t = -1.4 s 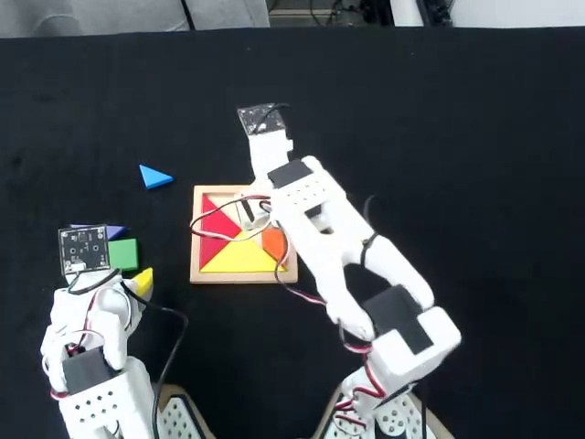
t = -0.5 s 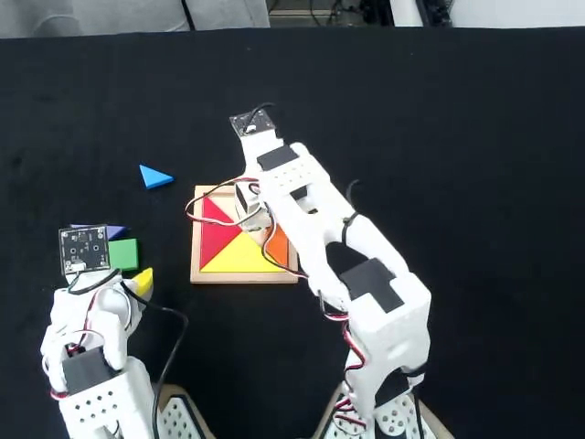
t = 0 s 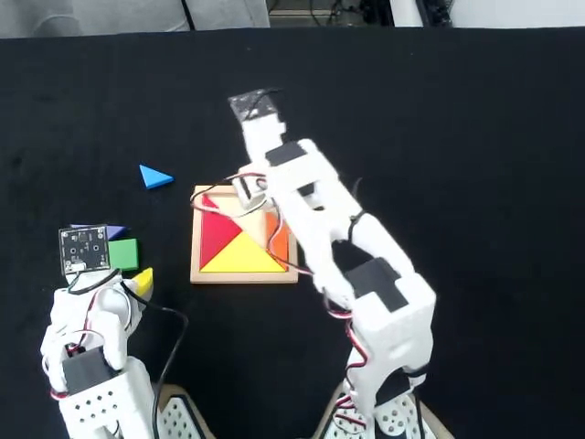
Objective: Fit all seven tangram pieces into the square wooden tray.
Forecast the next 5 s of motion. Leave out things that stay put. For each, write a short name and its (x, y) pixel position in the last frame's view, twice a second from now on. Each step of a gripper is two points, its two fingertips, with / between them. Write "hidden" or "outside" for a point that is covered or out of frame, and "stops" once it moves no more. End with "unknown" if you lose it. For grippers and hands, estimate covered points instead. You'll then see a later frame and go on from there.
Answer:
left gripper: (102, 267)/(151, 269) (104, 269)/(154, 277) (105, 271)/(158, 285) (106, 273)/(162, 293) (106, 273)/(162, 293) (106, 273)/(162, 293) (106, 273)/(162, 293) (121, 273)/(175, 294) (88, 273)/(138, 280) (53, 274)/(96, 269) (61, 257)/(110, 254)
right gripper: (264, 207)/(255, 209) (274, 205)/(263, 208) (283, 203)/(271, 206) (292, 201)/(280, 204) (301, 201)/(288, 204) (303, 201)/(290, 204) (303, 201)/(290, 204) (303, 201)/(290, 204) (309, 199)/(296, 201) stops

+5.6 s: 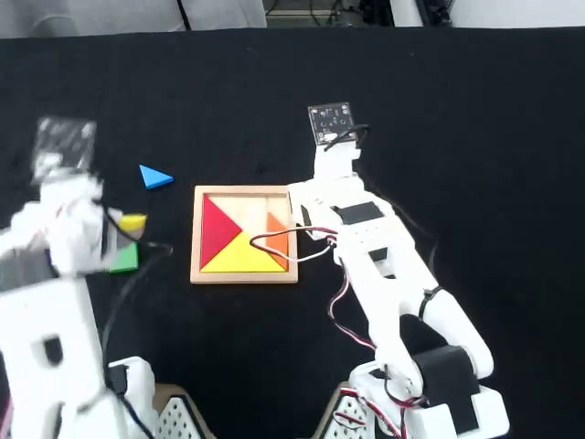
small blue triangle: (154, 177) (154, 177) (154, 177) (154, 179) (152, 188) (150, 196) stops
left gripper: (80, 201)/(145, 217) (78, 131)/(136, 132) (93, 143)/(145, 143) (104, 155)/(154, 162) (112, 166)/(166, 175) (119, 177)/(177, 182) (128, 192)/(178, 200) (130, 193)/(179, 199) (131, 193)/(176, 198) (141, 192)/(170, 196) (141, 192)/(169, 197)

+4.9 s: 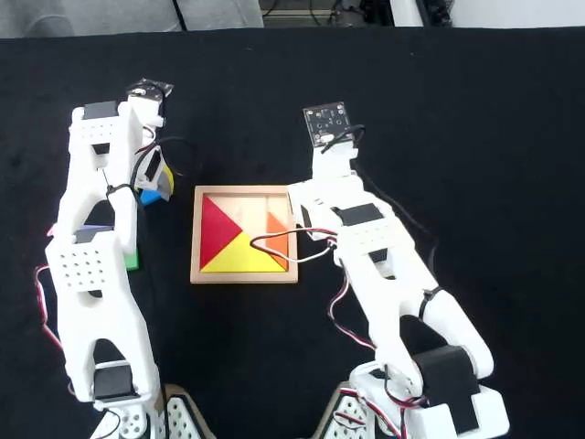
small blue triangle: (152, 194) (152, 194) (165, 193) (187, 191) (209, 189) (221, 192) (228, 199) (235, 207) stops
left gripper: (141, 192)/(169, 197) (141, 192)/(169, 197) (156, 189)/(180, 198) (180, 184)/(198, 200) (205, 179)/(217, 201) (219, 181)/(227, 206) (225, 187)/(233, 213) (229, 191)/(236, 223) (228, 184)/(237, 216) (218, 179)/(229, 205) (229, 183)/(237, 209)
right gripper: (312, 198)/(299, 200) (312, 198)/(300, 200) (326, 194)/(313, 197) (348, 189)/(335, 191) (370, 184)/(357, 184) (379, 182)/(366, 182) stops

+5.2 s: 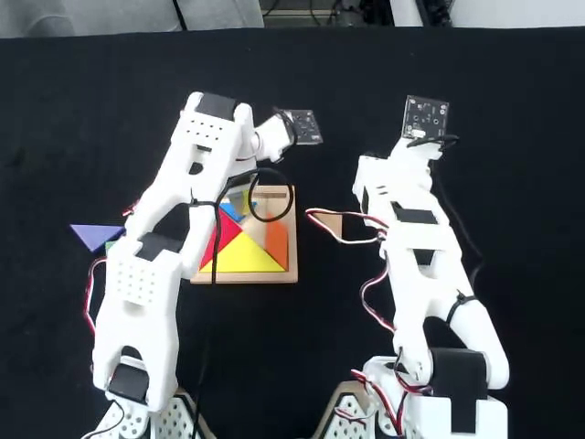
small blue triangle: (237, 209) (228, 205) (222, 201) stops
purple triangle: (96, 235) (96, 235) (96, 235) (96, 235) (96, 235) (96, 235) (96, 235) (96, 232) (98, 226) (104, 225) (102, 232)
left gripper: (239, 187)/(245, 214) (228, 188)/(236, 213) (217, 181)/(229, 203) (197, 167)/(212, 189) (127, 185)/(150, 205) (56, 203)/(88, 222) (6, 223)/(47, 240) (31, 235)/(76, 250) (51, 241)/(96, 254) (59, 251)/(102, 267) (50, 270)/(88, 292)

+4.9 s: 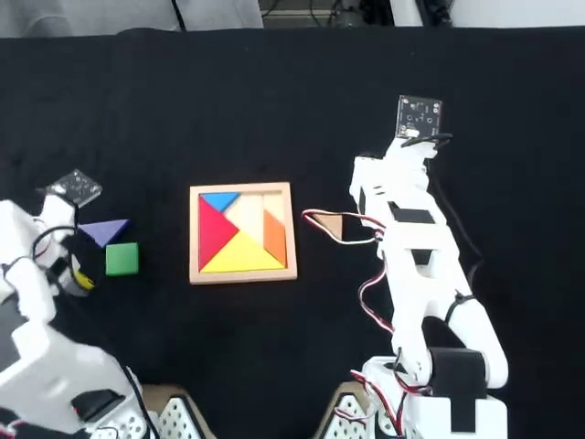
purple triangle: (102, 231) (100, 235) (100, 236) (99, 235) (97, 233) (87, 234) (83, 231) stops
left gripper: (51, 269)/(90, 292) (43, 273)/(80, 293) (51, 247)/(86, 259) (59, 237)/(98, 246) (66, 233)/(112, 240) (62, 226)/(111, 226) (52, 218)/(101, 227) (56, 220)/(99, 234) (64, 224)/(100, 243) (69, 225)/(104, 243) (71, 224)/(109, 238)

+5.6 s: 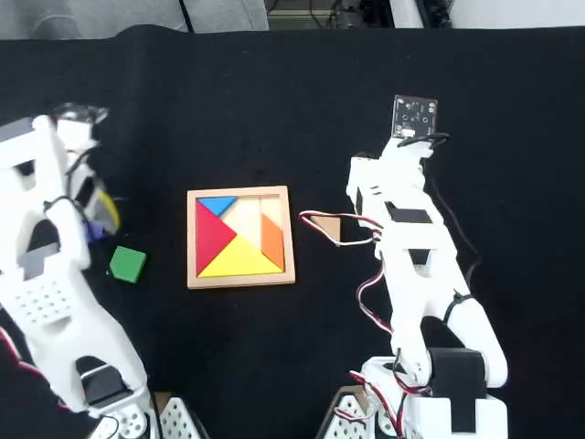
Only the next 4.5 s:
purple triangle: (88, 228) (87, 230) (87, 230) (90, 230) (90, 230) (88, 230) (88, 230) (91, 229) (107, 221) (123, 213)
left gripper: (75, 222)/(116, 231) (76, 205)/(123, 212) (74, 232)/(116, 245) (78, 232)/(123, 242) (78, 232)/(123, 242) (75, 232)/(117, 245) (75, 232)/(116, 245) (79, 230)/(120, 241) (97, 217)/(137, 227) (114, 204)/(154, 212)

